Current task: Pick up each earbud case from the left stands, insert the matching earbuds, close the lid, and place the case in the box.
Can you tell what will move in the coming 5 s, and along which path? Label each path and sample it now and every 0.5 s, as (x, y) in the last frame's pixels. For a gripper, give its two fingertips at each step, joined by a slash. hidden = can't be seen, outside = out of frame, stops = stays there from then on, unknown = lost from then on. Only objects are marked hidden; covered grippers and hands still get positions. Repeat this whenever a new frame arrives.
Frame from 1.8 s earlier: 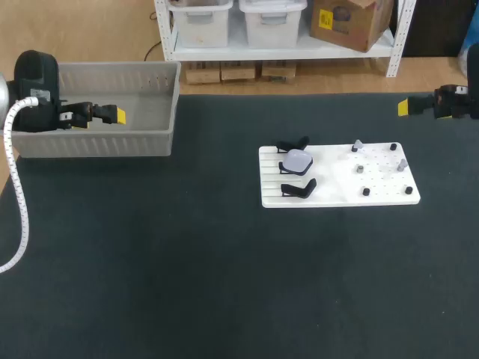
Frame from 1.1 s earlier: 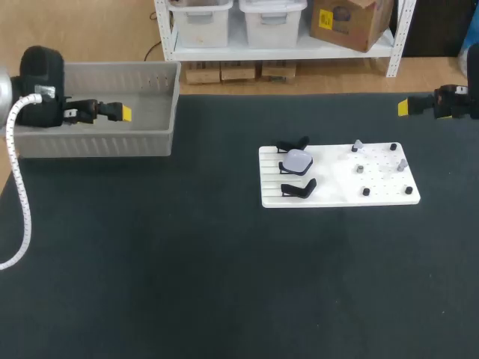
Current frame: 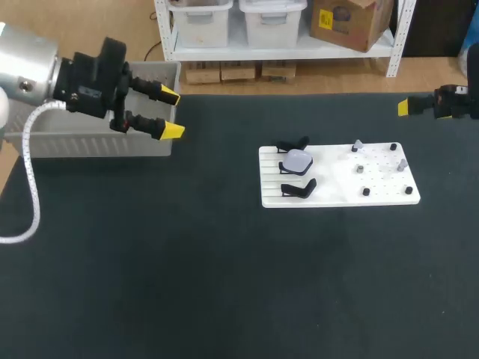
robot's left gripper: (177, 101)/(181, 131) (179, 106)/(180, 134) (218, 116)/(218, 148) (249, 128)/(248, 159) (262, 143)/(261, 174) (275, 151)/(272, 177) (282, 153)/(279, 176) (287, 151)/(285, 175) (292, 152)/(289, 173) (294, 156)/(292, 170) (294, 160)/(292, 172)

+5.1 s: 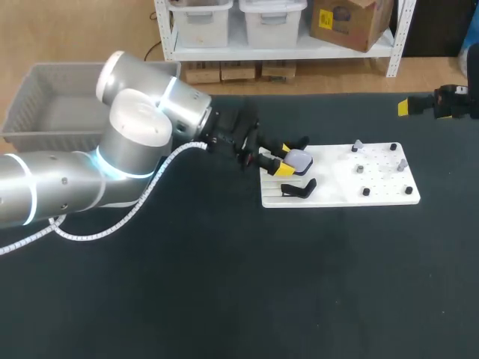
lavender earbud case: (297, 161) (297, 159) (292, 144) (282, 127) (286, 122) (290, 124) (291, 128) stops
robot's left gripper: (294, 160)/(293, 171) (296, 160)/(294, 171) (294, 150)/(293, 158) (281, 125)/(279, 134) (291, 121)/(289, 130) (292, 121)/(290, 130) (292, 126)/(291, 136) (295, 131)/(294, 141) stops
robot's right gripper: (401, 111)/(435, 114) (401, 111)/(435, 114) (401, 111)/(435, 114) (401, 111)/(435, 114) (401, 111)/(435, 114) (398, 108)/(432, 109) (353, 137)/(386, 130) (317, 154)/(351, 147) (297, 147)/(332, 143) (294, 141)/(329, 139) (300, 133)/(335, 133)

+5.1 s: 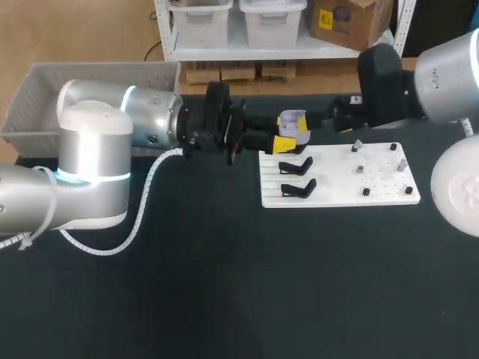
robot's right gripper: (302, 127)/(336, 127) (334, 136)/(370, 126) (377, 154)/(421, 139) (384, 168)/(425, 151) (383, 169)/(424, 153) (388, 172)/(428, 155) (389, 176)/(425, 157) (402, 171)/(419, 161) (398, 171)/(414, 161) (399, 170)/(412, 162) (402, 168)/(410, 163)

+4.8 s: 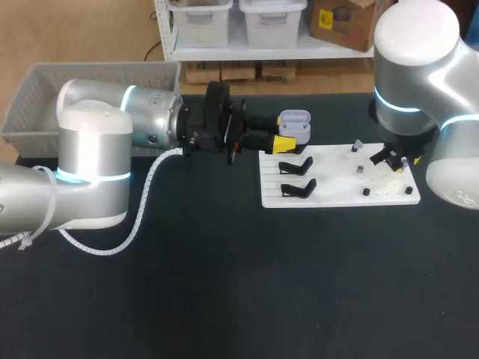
lavender earbud case: (294, 128) (294, 128) (294, 128) (295, 129) (299, 133) (303, 143) (306, 146) stops
lavender earbud: (404, 163) (408, 161) (410, 154) (407, 145) (390, 145) (374, 143) (365, 142) (362, 142) (337, 139) (325, 139) (318, 140)
robot's left gripper: (296, 131)/(295, 141) (296, 131)/(295, 141) (296, 131)/(295, 141) (296, 131)/(295, 141) (302, 136)/(300, 147) (305, 146)/(303, 157) (308, 151)/(306, 161) stops
robot's right gripper: (401, 168)/(411, 162) (403, 167)/(410, 162) (406, 155)/(415, 153) (405, 148)/(414, 146) (385, 148)/(395, 147) (371, 146)/(382, 146) (360, 144)/(371, 145) (360, 145)/(371, 146) (338, 138)/(348, 141) (320, 141)/(330, 143) (312, 142)/(321, 144)

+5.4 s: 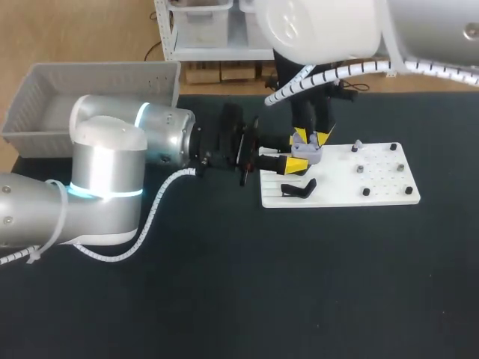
robot's right gripper: (313, 143)/(322, 145) (314, 144)/(323, 146) (293, 142)/(325, 150) (320, 123)/(358, 128) (354, 112)/(407, 127) (360, 122)/(395, 137) (352, 134)/(378, 145) (354, 142)/(374, 150) (352, 144)/(370, 151) (353, 144)/(366, 149) (354, 146)/(365, 150)

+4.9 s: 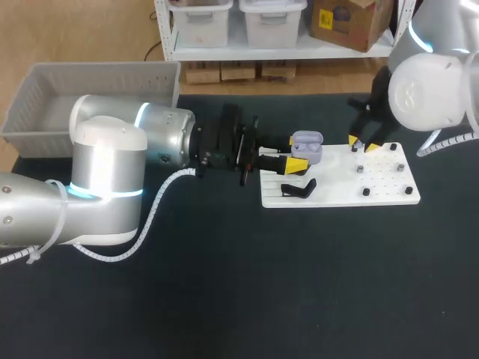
lavender earbud: (358, 144) (358, 144) (354, 131) (347, 115) (329, 118) (311, 132) (305, 138) (304, 140) (303, 141) (302, 144) (300, 146)
robot's right gripper: (353, 146)/(365, 150) (356, 147)/(363, 149) (352, 128)/(360, 131) (346, 109)/(355, 111) (324, 123)/(334, 124) (303, 135)/(312, 134) (299, 141)/(308, 140) (299, 143)/(308, 142) (299, 143)/(308, 142) (298, 145)/(308, 144) (286, 118)/(328, 118)

